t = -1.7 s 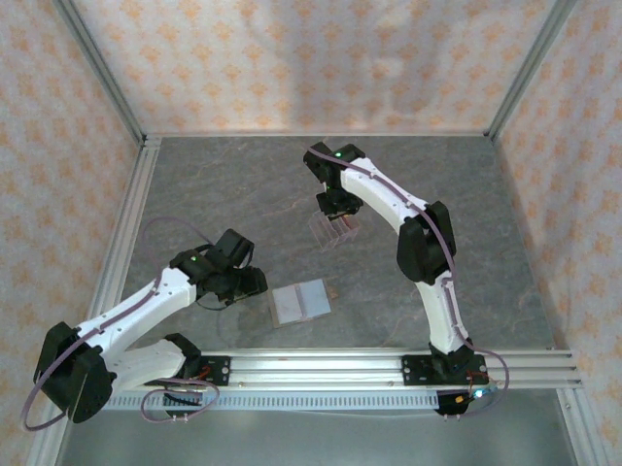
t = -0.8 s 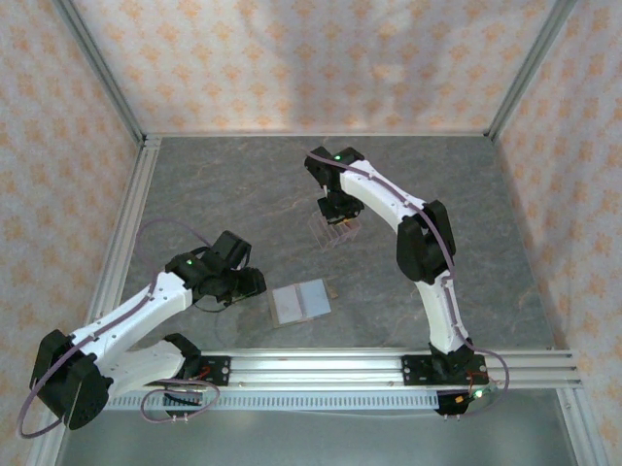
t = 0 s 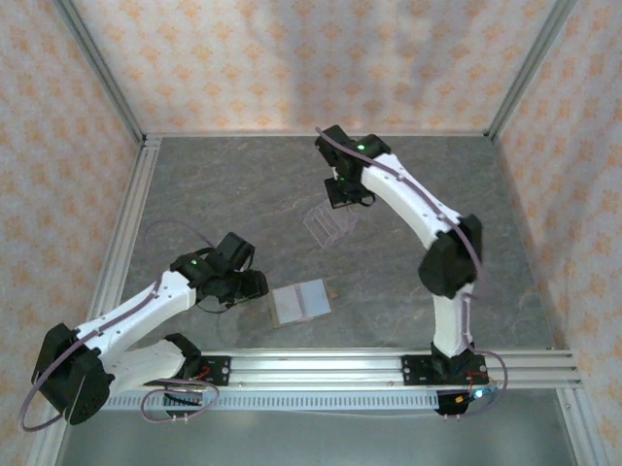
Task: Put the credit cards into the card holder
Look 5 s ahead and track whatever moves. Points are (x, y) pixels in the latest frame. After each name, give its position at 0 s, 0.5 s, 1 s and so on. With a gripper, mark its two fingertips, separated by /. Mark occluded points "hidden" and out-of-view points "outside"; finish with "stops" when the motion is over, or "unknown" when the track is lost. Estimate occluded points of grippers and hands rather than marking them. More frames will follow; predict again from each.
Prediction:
red credit card: hidden (312, 273) (306, 277) (304, 282) (303, 288) (303, 290) (302, 293) (299, 295) (301, 301) (299, 303) (294, 303)
robot's left gripper: (246, 296)/(263, 290) (261, 301)/(278, 298) (273, 300)/(282, 299) (274, 302)/(278, 302) stops
robot's right gripper: (347, 200)/(347, 200) (332, 267)/(332, 267) (312, 284)/(312, 284) (312, 289)/(312, 289) (312, 295)/(312, 295) (313, 296)/(313, 296) (313, 300)/(313, 300) (310, 302)/(310, 302) (313, 310)/(313, 310) (306, 310)/(306, 310) (305, 313)/(306, 313)

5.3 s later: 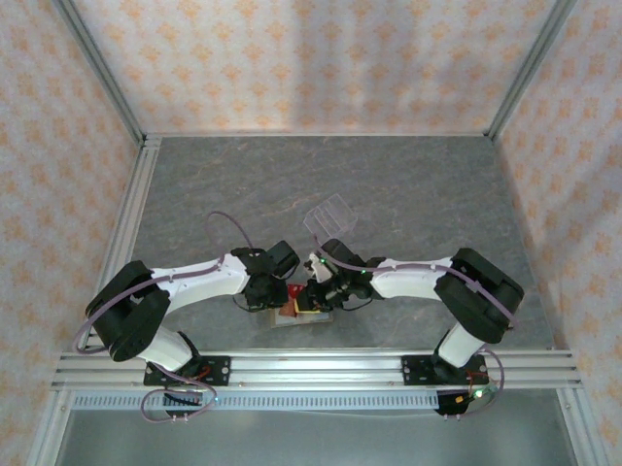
robot's left gripper: (273, 304)/(276, 303) (273, 304)/(276, 303) (268, 300)/(274, 300) (280, 291)/(280, 291) (285, 295)/(285, 295) (282, 300)/(282, 300) (282, 300)/(282, 300) (281, 300)/(281, 300) (265, 303)/(265, 303) (261, 315)/(261, 315) (262, 316)/(263, 316)

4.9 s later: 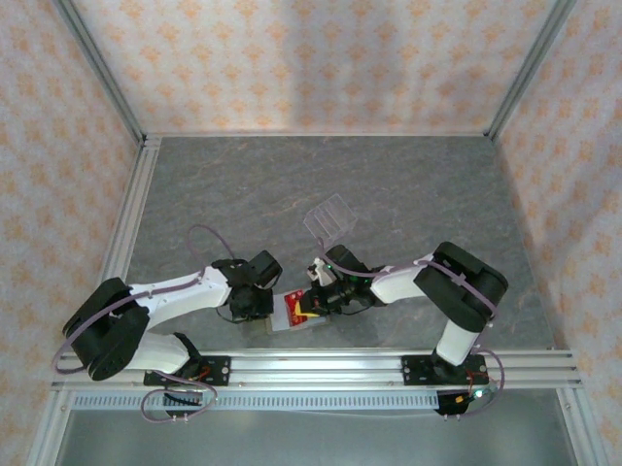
robot's right gripper: (298, 313)/(298, 313) (291, 312)/(291, 312) (289, 313)/(289, 313) (285, 314)/(285, 314) (284, 313)/(285, 314) (283, 312)/(287, 313) (285, 311)/(295, 312) (295, 311)/(303, 311) stops

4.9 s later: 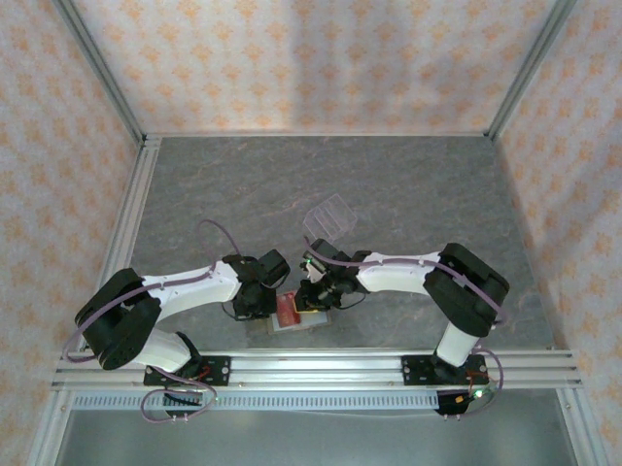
red credit card: (288, 310) (283, 311) (283, 311) (284, 311) (285, 311) (309, 302) (300, 306) (306, 304) (324, 298) stops
tan card holder with clear sleeves: (298, 311) (297, 312) (296, 312) (297, 311) (297, 311) (323, 299) (309, 302) (312, 301) (328, 296) stops
robot's left gripper: (263, 315)/(263, 315) (263, 316)/(263, 316) (263, 316)/(263, 316) (263, 316)/(263, 316) (263, 315)/(263, 315) (265, 315)/(265, 315) (266, 315)/(266, 315) (312, 294)/(312, 294) (320, 290)/(320, 290) (303, 289)/(303, 289) (301, 295)/(301, 295)
robot's right gripper: (298, 309)/(303, 310) (289, 313)/(294, 313) (293, 301)/(300, 301) (321, 293)/(341, 289) (332, 298)/(335, 298) (355, 277)/(355, 277) (329, 274)/(329, 274) (328, 267)/(328, 267) (337, 276)/(337, 276) stops

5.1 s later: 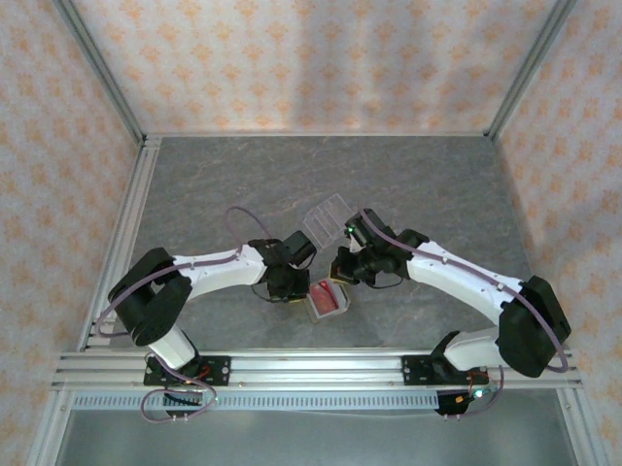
robot's left gripper: (301, 297)/(301, 297) (301, 298)/(301, 298) (279, 289)/(279, 288) (260, 283)/(260, 283) (298, 274)/(298, 274) (308, 282)/(308, 282) (304, 296)/(304, 296) (300, 305)/(300, 305) (303, 295)/(303, 295) (318, 294)/(318, 294) (310, 301)/(310, 301)
robot's right gripper: (333, 276)/(333, 276) (313, 282)/(313, 282) (304, 295)/(308, 296) (293, 268)/(305, 273) (336, 296)/(339, 297) (332, 302)/(342, 304) (331, 302)/(342, 304) (327, 296)/(343, 300) (335, 284)/(345, 287) (343, 289)/(355, 294) (334, 292)/(349, 297)

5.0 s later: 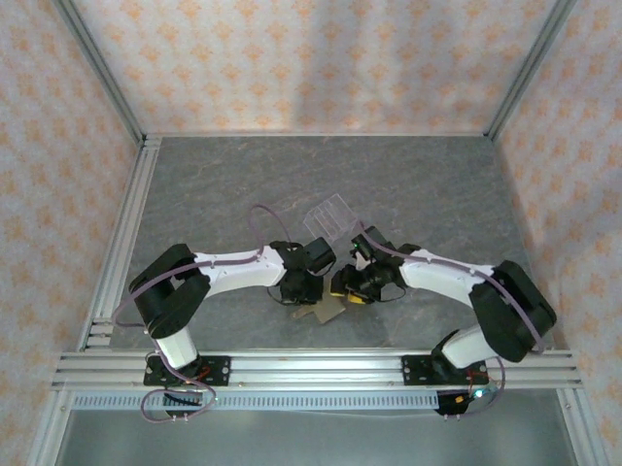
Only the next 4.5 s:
tan card holder with clear sleeves: (323, 301) (320, 302) (331, 289) (336, 290) (340, 295) (344, 299) stops
robot's left gripper: (309, 301)/(310, 301) (308, 302)/(308, 302) (302, 300)/(302, 300) (278, 282)/(301, 280) (269, 278)/(293, 275) (255, 281)/(280, 276) (256, 283)/(280, 279) (292, 295)/(315, 296) (301, 293)/(323, 295) (300, 294)/(323, 296)
robot's right gripper: (334, 292)/(349, 298) (323, 295)/(333, 298) (329, 295)/(330, 295) (389, 281)/(391, 281) (380, 287)/(381, 287) (345, 295)/(352, 293) (329, 280)/(342, 279) (357, 287)/(370, 289) stops

